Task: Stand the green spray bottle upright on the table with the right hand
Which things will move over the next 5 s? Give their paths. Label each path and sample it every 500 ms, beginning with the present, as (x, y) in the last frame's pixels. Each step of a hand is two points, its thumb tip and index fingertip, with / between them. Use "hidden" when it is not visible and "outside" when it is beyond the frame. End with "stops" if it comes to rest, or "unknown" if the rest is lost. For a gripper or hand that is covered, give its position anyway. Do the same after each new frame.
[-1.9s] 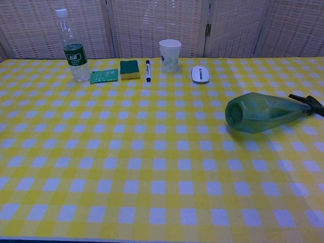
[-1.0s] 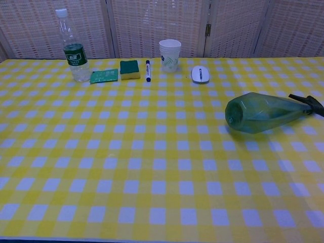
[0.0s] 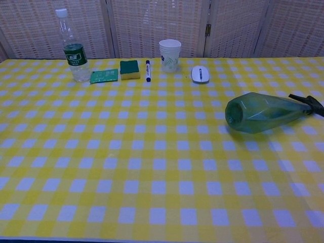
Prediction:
green spray bottle: (268, 112) (268, 112) (268, 112) (266, 112) (253, 111) (241, 110) (244, 110) (245, 110) (263, 107) (287, 94) (287, 89)
right robot hand: outside outside (323, 134)/(310, 112) (323, 133)/(303, 110) (293, 119)/(270, 97) (260, 110)/(239, 88) (239, 114)/(214, 87) (207, 141)/(180, 111) (247, 147)/(218, 120) (316, 133)/(289, 110) (323, 92)/(316, 66)

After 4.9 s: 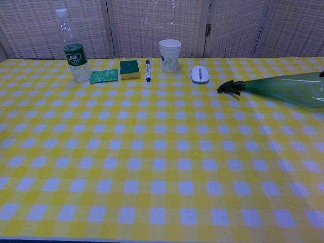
green spray bottle: (287, 89) (287, 90) (287, 90) (287, 90) (287, 90) (282, 85) (269, 67) (277, 55) (280, 68) (279, 84) (292, 89)
right robot hand: (323, 101)/(319, 76) (320, 53)/(304, 24) (287, 74)/(275, 49) (273, 86)/(265, 64) (270, 95)/(260, 78) (260, 88)/(254, 73) (247, 61)/(246, 43) (267, 36)/(267, 15) (279, 52)/(277, 32) (283, 76)/(280, 56) (304, 81)/(297, 59)

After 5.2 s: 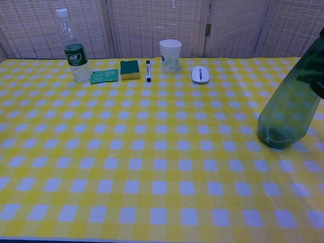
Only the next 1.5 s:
right robot hand: (311, 84)/(303, 61) (323, 85)/(318, 59) outside outside

